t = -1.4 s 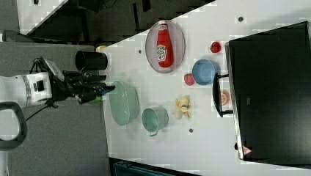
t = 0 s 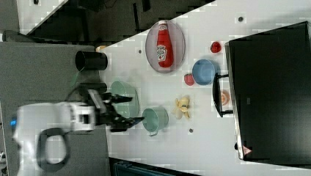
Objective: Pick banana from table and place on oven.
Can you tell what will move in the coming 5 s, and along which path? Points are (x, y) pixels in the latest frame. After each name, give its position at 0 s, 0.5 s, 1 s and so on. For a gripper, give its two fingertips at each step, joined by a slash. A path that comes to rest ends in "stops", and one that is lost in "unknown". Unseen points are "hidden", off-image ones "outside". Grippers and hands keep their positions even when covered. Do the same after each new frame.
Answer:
yellow peeled plush banana: (182, 107) (182, 107) (181, 106) (181, 105) (165, 102) (141, 100) (122, 98) (161, 95) (198, 94) (230, 96) (261, 98)
black robot gripper: (132, 99)/(144, 118) (159, 97)/(170, 113) (165, 102)/(176, 114) (172, 106)/(181, 114) (159, 107)/(169, 113) (135, 105)/(146, 111) (116, 103)/(127, 110) (153, 102)/(165, 109) (188, 101)/(201, 109) (217, 99)/(231, 112) (245, 97)/(261, 114)

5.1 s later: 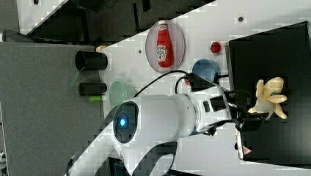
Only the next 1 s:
black robot gripper: (252, 96)/(269, 115) (196, 93)/(219, 108) (162, 90)/(189, 104)

